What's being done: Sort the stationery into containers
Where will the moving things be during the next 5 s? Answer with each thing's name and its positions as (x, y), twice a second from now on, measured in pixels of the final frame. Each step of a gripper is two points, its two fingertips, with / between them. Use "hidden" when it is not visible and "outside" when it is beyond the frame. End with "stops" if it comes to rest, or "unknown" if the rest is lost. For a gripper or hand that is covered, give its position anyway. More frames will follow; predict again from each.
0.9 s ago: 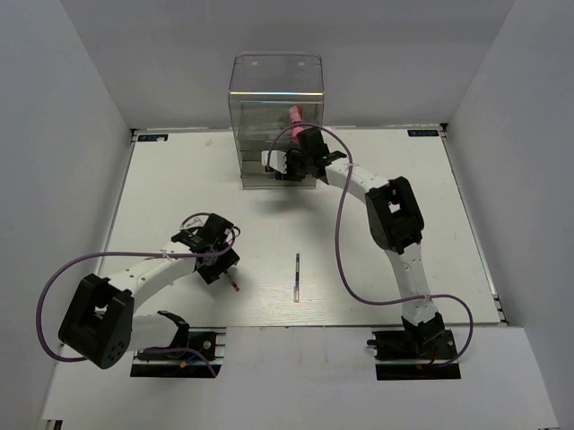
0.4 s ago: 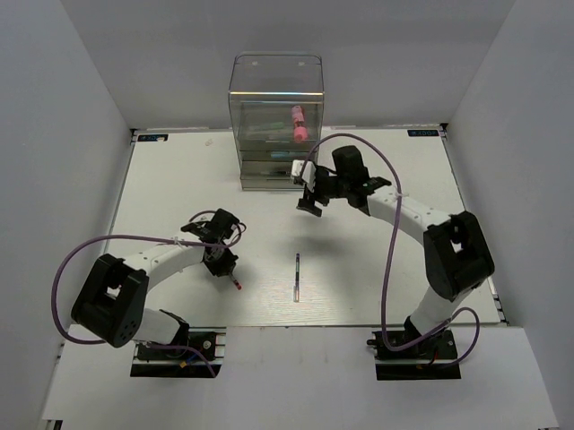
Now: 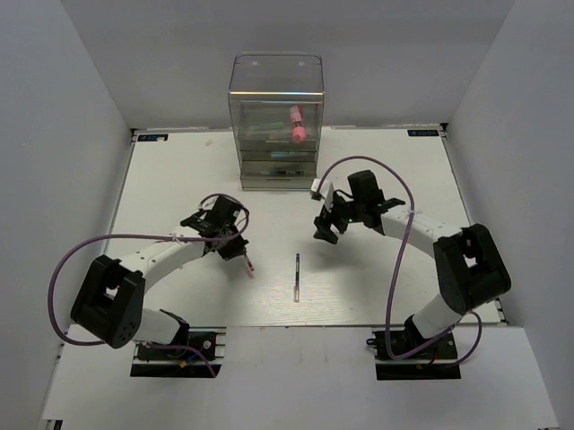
red pen: (242, 253) (269, 202) (286, 170) (297, 164) (304, 163) (305, 163) (305, 163) (305, 163) (305, 163) hidden hidden
dark green pen with clear cap: (297, 277) (297, 277) (297, 277) (297, 277) (297, 277) (297, 277) (297, 277) (297, 277) (299, 266) (292, 232) (286, 191)
robot's left gripper: (243, 251)/(243, 251) (284, 183)/(284, 183) (285, 165)/(285, 165) (288, 158)/(290, 145) (283, 172)/(284, 169) (252, 222)/(265, 211) (231, 255)/(245, 242) (229, 259)/(243, 245) (229, 263)/(242, 250) stops
robot's right gripper: (313, 235)/(321, 214) (322, 231)/(322, 228) (324, 232)/(326, 226) (322, 238)/(327, 224) (318, 267)/(316, 247) (305, 263)/(292, 245) (308, 276)/(294, 268) (307, 278)/(300, 276) (301, 272)/(301, 271) (293, 224)/(293, 224) (286, 169)/(286, 169)

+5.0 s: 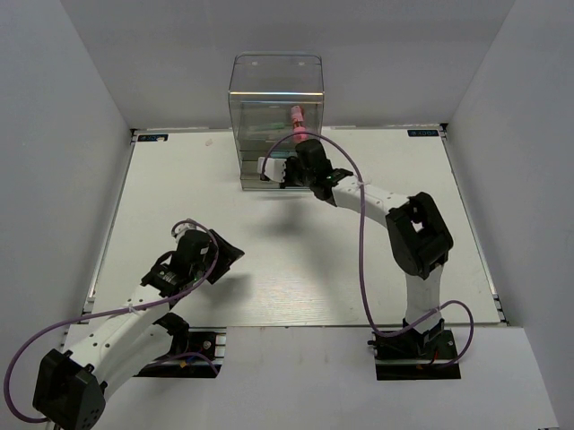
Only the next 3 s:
clear plastic drawer: (279, 176) (279, 176) (279, 176) (279, 173) (278, 163) (278, 159) (278, 159)
robot's right gripper: (286, 169)/(286, 169) (283, 169)/(284, 160) (278, 180)/(278, 180) (278, 179)/(278, 179) (281, 168)/(281, 168) (285, 167)/(285, 167) (285, 200)/(286, 185)

